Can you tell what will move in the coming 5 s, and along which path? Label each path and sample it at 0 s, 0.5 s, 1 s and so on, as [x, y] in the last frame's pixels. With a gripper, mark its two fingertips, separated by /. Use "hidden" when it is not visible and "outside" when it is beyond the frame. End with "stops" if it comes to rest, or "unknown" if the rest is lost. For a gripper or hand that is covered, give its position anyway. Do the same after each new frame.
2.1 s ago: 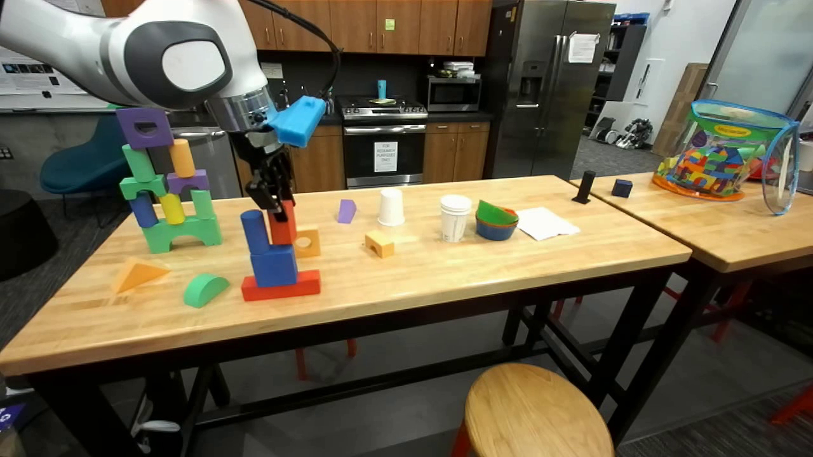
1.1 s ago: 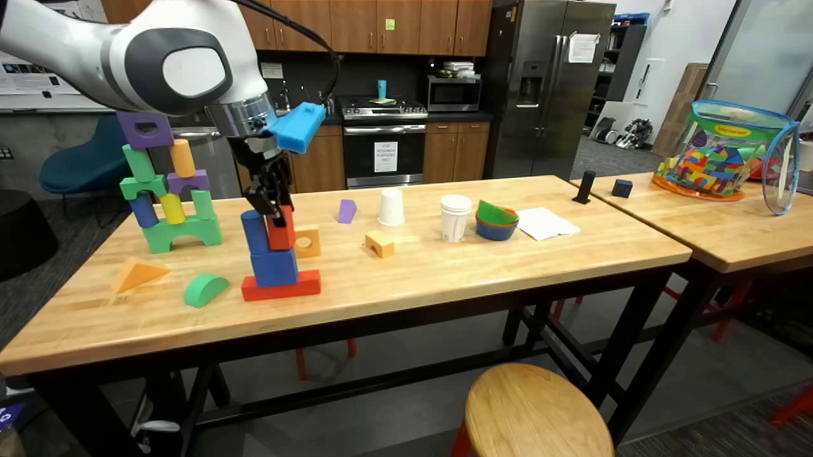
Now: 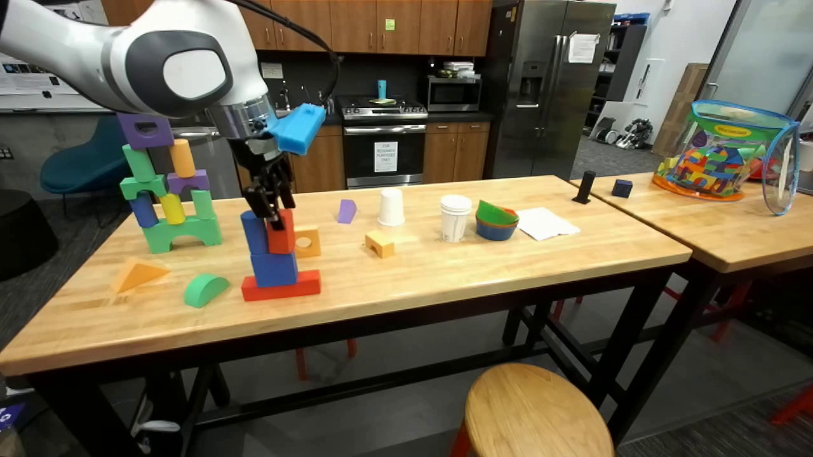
gripper: [290, 209]/[281, 228] [290, 207]/[279, 229] [290, 206]/[279, 230] [290, 204]/[276, 231] [290, 204]/[276, 232] [285, 206]/[269, 230] [246, 148]/[232, 175] [236, 140]/[222, 167] [236, 141]/[221, 169] [221, 125]/[186, 154] [222, 125]/[185, 153]

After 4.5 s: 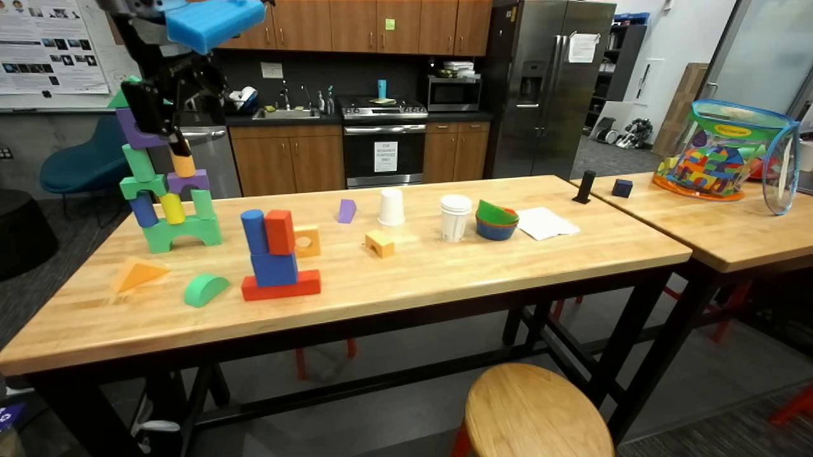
gripper: [220, 127]/[187, 156] [222, 124]/[185, 153] [205, 130]/[151, 151] [203, 128]/[141, 142] [187, 128]/[118, 129] [199, 112]/[134, 100] [190, 115]/[126, 102] [189, 117]/[124, 104] [153, 135]/[93, 120] [122, 132]/[77, 124] [126, 134]/[75, 126]

